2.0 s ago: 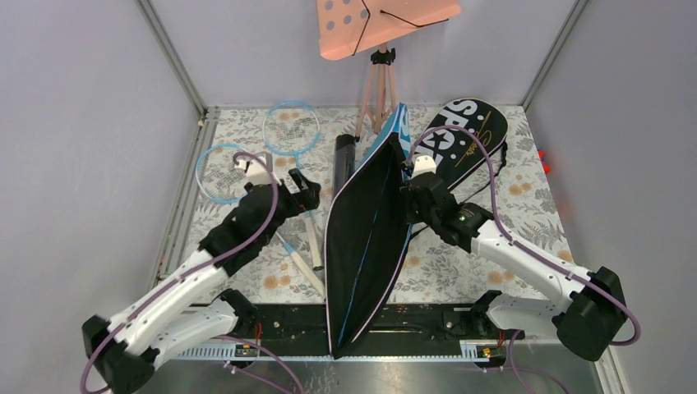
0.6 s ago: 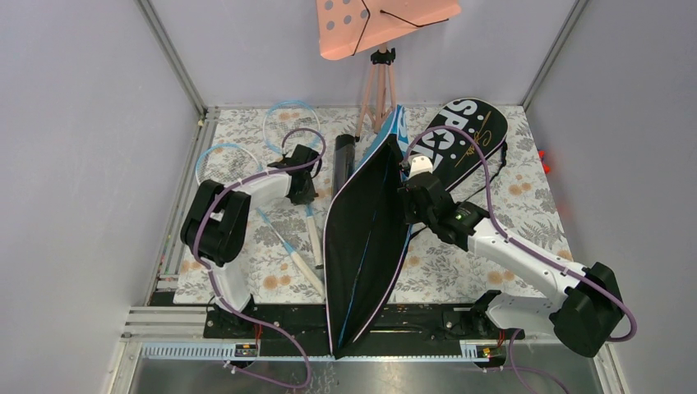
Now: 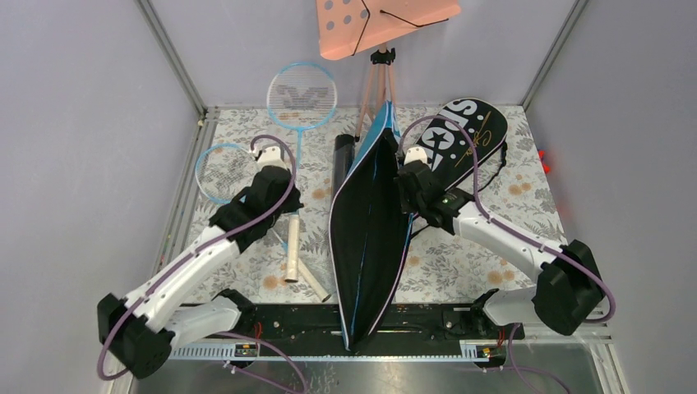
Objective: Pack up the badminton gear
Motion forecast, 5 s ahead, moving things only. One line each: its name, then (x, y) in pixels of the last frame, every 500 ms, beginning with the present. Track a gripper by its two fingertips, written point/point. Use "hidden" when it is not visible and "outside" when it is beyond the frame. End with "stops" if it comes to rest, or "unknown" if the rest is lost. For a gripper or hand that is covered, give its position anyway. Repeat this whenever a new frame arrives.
light blue badminton racket: (298, 158) (324, 173) (351, 188) (367, 202) (382, 216) (395, 215) (406, 204) (405, 198) (401, 204) stops
blue racket bag: (370, 226) (394, 226) (419, 226) (433, 214) (433, 216) (427, 216) (423, 203) (428, 209) (428, 224) stops
robot's left gripper: (296, 192)/(297, 192) (301, 221)/(303, 221) (322, 233)/(323, 234) (327, 240)/(328, 241) (350, 248)/(351, 249) (388, 229)/(389, 229) (396, 226)/(397, 226) (393, 214)/(394, 214) (400, 202)/(401, 202) (336, 223)/(367, 230) (332, 251)/(358, 260)
robot's right gripper: (406, 197)/(406, 197) (409, 186)/(409, 186) (442, 173)/(442, 173) (476, 174)/(476, 174) (455, 173)/(455, 173) (415, 193)/(415, 193) (406, 179)/(406, 179) (403, 203)/(410, 202) (406, 233)/(426, 231) (390, 244)/(411, 238) (396, 241)/(409, 237)

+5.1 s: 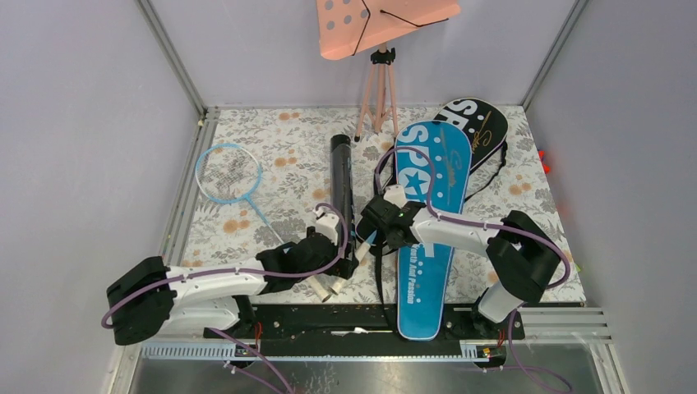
light blue badminton racket: (401, 205) (401, 206) (401, 207) (404, 209) (413, 212) (432, 219) (433, 217) (413, 212) (406, 212) (403, 214) (403, 217)
blue racket bag: (429, 225) (422, 227) (416, 229) (416, 233) (420, 237) (433, 240) (434, 234) (419, 229) (414, 231) (408, 237) (406, 245)
black shuttlecock tube: (343, 195) (333, 195) (325, 196) (326, 195) (327, 195) (327, 194) (327, 194) (327, 194) stops
robot's left gripper: (333, 253)/(358, 262) (344, 254)/(365, 264) (358, 261)/(362, 263) (352, 239)/(358, 242) (359, 247)/(365, 251) (383, 266)/(388, 270) (394, 281)/(399, 284) (398, 278)/(413, 289) (360, 235)/(383, 250) (354, 235)/(380, 242) (363, 235)/(386, 240)
robot's right gripper: (399, 240)/(407, 238) (399, 236)/(399, 236) (394, 235)/(394, 235) (377, 223)/(377, 223) (394, 237)/(394, 237) (408, 239)/(408, 239) stops

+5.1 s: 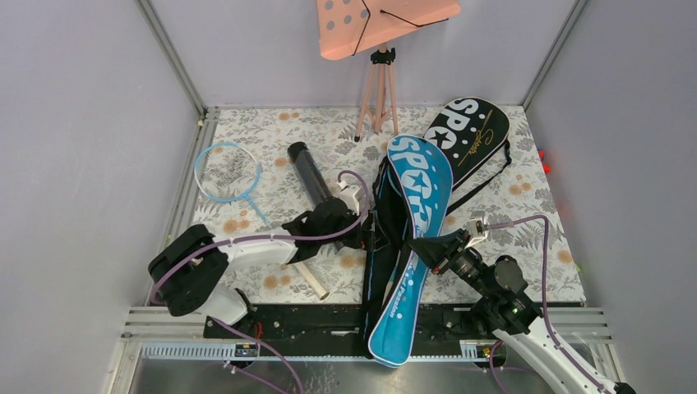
light blue badminton racket: (403, 218) (400, 219) (395, 217) (391, 214) (389, 212) (387, 210) (376, 209) (374, 219) (374, 219) (370, 215) (367, 218)
blue racket bag: (406, 246) (403, 246) (397, 243) (393, 239) (391, 236) (389, 233) (385, 225) (389, 232) (385, 232) (374, 227) (369, 229)
robot's left gripper: (367, 236)/(389, 241) (380, 233)/(400, 237) (361, 210)/(386, 215) (350, 204)/(376, 211) (343, 196)/(368, 203) (369, 201)/(373, 202) (359, 190)/(360, 191) (358, 202)/(359, 203) (351, 205)/(352, 206) (328, 181)/(335, 182) (301, 196)/(331, 195)
robot's right gripper: (407, 239)/(407, 239) (406, 241)/(406, 241) (406, 243)/(406, 243) (401, 244)/(401, 244) (400, 242)/(400, 242) (400, 241)/(400, 241) (421, 233)/(422, 233) (406, 227)/(427, 224) (404, 212)/(404, 212) (393, 210)/(393, 210) (386, 210)/(386, 210)

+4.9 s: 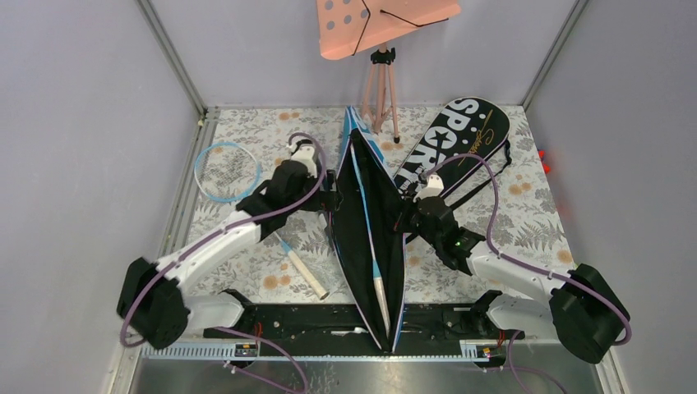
light blue badminton racket: (367, 218) (367, 218) (367, 218) (367, 218) (373, 214) (391, 199) (391, 197) (391, 199) stops
light blue badminton racket: (255, 209) (255, 209) (255, 209) (257, 209) (264, 208) (287, 215) (314, 240) (335, 260) (345, 251) (368, 226) (377, 219)
blue racket bag: (369, 229) (368, 229) (368, 229) (369, 228) (375, 227) (392, 220) (393, 218) (393, 218) (390, 222) stops
robot's left gripper: (311, 193)/(341, 196) (261, 227)/(289, 212) (253, 228)/(268, 216) (265, 217)/(266, 216) (267, 221)/(268, 221) (287, 226)/(288, 226) (313, 251)/(315, 251) (329, 271)/(330, 272) (350, 251)/(351, 251) (365, 230)/(366, 230) (378, 208)/(379, 208)
robot's right gripper: (387, 210)/(387, 210) (383, 210)/(383, 210) (383, 210)/(383, 210) (384, 211)/(384, 211) (395, 207)/(395, 207) (418, 196)/(418, 196) (415, 189)/(415, 189) (411, 188)/(411, 188) (393, 197)/(393, 197) (387, 206)/(387, 206) (383, 208)/(383, 208)

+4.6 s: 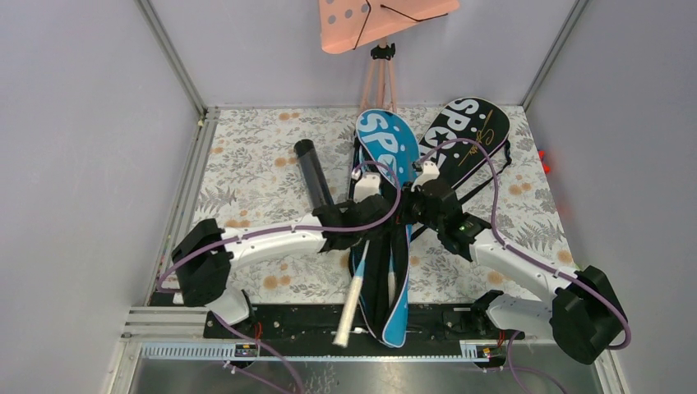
light blue badminton racket: (390, 207) (391, 204) (392, 201) (392, 212) (392, 226) (390, 237) (374, 233) (376, 239) (376, 232) (362, 194) (362, 189)
light blue badminton racket: (370, 223) (378, 218) (386, 214) (388, 219) (390, 227) (388, 237) (372, 233) (374, 239) (374, 233) (361, 196) (362, 192)
blue racket bag: (384, 225) (386, 223) (388, 220) (389, 228) (392, 238) (395, 250) (388, 247) (388, 249) (387, 241) (375, 199) (376, 191)
black shuttlecock tube: (321, 196) (320, 196) (318, 197) (314, 198) (310, 198) (312, 198) (313, 198) (312, 198) (307, 198) (289, 201) (279, 202)
robot's left gripper: (371, 223)/(372, 223) (380, 208)/(381, 208) (388, 206)/(389, 206) (381, 204)/(387, 202) (368, 190)/(401, 194) (346, 145)/(377, 173) (316, 155)/(318, 195) (282, 156)/(279, 193) (290, 180)/(288, 185) (289, 179)/(289, 185) (294, 188)/(294, 194)
robot's right gripper: (385, 206)/(385, 206) (385, 209)/(385, 209) (388, 206)/(388, 206) (392, 207)/(392, 207) (404, 211)/(404, 211) (402, 212)/(402, 212) (383, 211)/(383, 211) (376, 216)/(376, 216) (377, 214)/(377, 214) (392, 158)/(409, 150) (406, 167)/(430, 159)

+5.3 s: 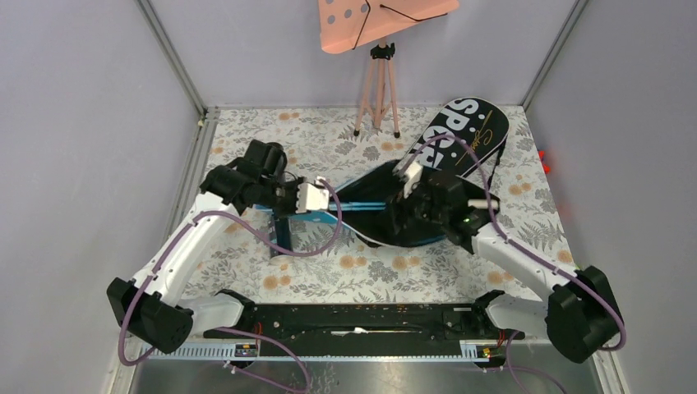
light blue badminton racket: (370, 205) (386, 221) (388, 228) (398, 239) (412, 240) (411, 235) (409, 225) (409, 223) (410, 223) (410, 226) (422, 232)
light blue badminton racket: (370, 208) (386, 223) (388, 230) (397, 243) (410, 244) (410, 237) (409, 227) (409, 225) (410, 225) (410, 229) (422, 235)
blue racket bag: (383, 207) (401, 224) (402, 230) (410, 241) (421, 242) (420, 238) (421, 227) (419, 222) (419, 223) (420, 225) (433, 235)
black racket bag: (438, 168) (438, 168) (439, 169) (444, 175) (450, 181) stops
robot's left gripper: (309, 207)/(309, 213) (321, 216)/(321, 221) (322, 216)/(322, 221) (334, 211)/(333, 217) (340, 203)/(340, 209) (331, 201)/(330, 213) (322, 210)/(322, 214) (318, 214)/(317, 219) (318, 214)/(318, 218) (318, 214)/(318, 219) (331, 208)/(330, 213)
robot's right gripper: (375, 217)/(389, 202) (339, 233)/(345, 212) (326, 222)/(330, 209) (343, 220)/(344, 218) (353, 213)/(355, 211) (344, 212)/(345, 209) (353, 217)/(356, 205) (357, 223)/(364, 203) (346, 219)/(351, 200) (343, 212)/(343, 209) (358, 211)/(358, 211)

